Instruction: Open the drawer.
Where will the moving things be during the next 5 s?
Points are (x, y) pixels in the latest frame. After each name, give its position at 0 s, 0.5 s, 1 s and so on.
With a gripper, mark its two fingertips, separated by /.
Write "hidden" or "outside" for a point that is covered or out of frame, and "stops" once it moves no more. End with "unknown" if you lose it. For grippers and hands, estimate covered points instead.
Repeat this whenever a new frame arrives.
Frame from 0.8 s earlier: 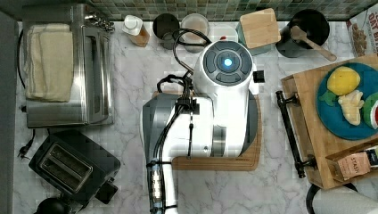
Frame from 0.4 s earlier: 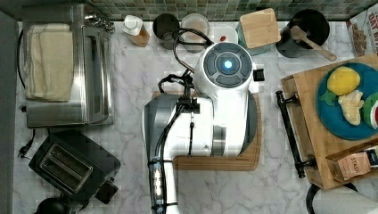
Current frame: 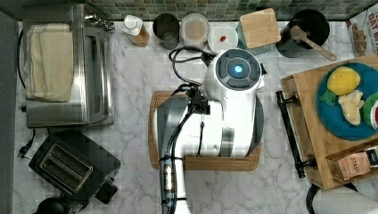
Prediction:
wooden drawer with black handle: (335, 120) (335, 120) (335, 120) (335, 120) (335, 120) (335, 120) (335, 120) (335, 120) (335, 120) (332, 121) (308, 127)
gripper: (229, 105)/(200, 94) (243, 108)/(214, 110) (270, 113)/(242, 118) (299, 119)/(271, 123) (305, 114)/(276, 118) (301, 120)/(274, 128) (297, 125)/(272, 133) (295, 127)/(271, 133) (295, 130)/(271, 135) (292, 131)/(268, 136) (266, 135)/(243, 142)

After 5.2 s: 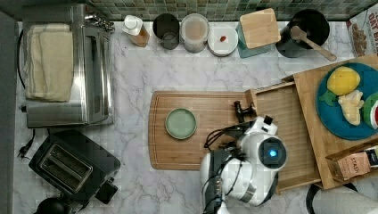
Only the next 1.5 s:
wooden drawer with black handle: (297, 131) (279, 135) stops
gripper: (252, 138)/(229, 144) (232, 142)/(209, 149) stops

